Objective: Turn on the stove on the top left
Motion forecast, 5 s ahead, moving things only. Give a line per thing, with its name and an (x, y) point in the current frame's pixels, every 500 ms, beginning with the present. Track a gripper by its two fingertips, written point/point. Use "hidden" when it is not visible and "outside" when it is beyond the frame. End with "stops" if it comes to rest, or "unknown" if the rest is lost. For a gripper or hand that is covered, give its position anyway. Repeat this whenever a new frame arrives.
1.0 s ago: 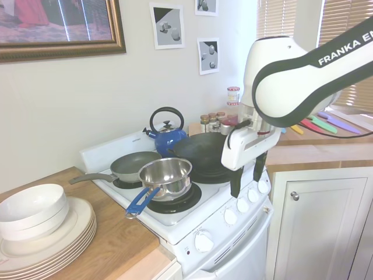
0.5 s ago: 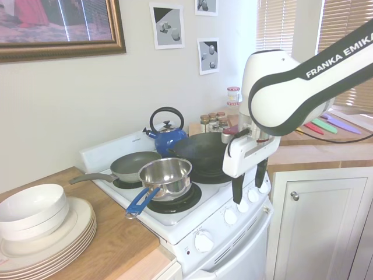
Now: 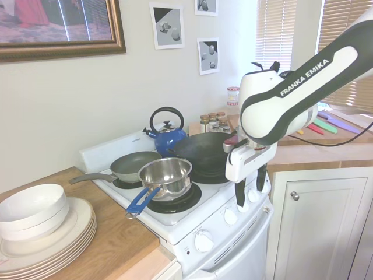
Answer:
gripper: (258, 191)/(243, 203) (263, 188)/(251, 199) (260, 190)/(254, 197) (255, 195)/(254, 197) (248, 196)/(248, 196) (246, 199)/(246, 199) (247, 196)/(247, 196) (246, 200)/(246, 200) (242, 200)/(242, 200) (241, 202)/(241, 202) (241, 203)/(241, 203)

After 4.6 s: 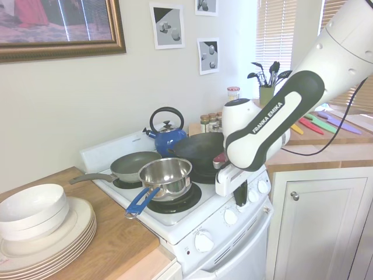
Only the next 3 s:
gripper: (241, 203)/(241, 203) (241, 205)/(241, 205) (244, 212)/(244, 212) (242, 209)/(242, 209) (252, 201)/(252, 201) (251, 206)/(251, 206) (254, 202)/(250, 207)

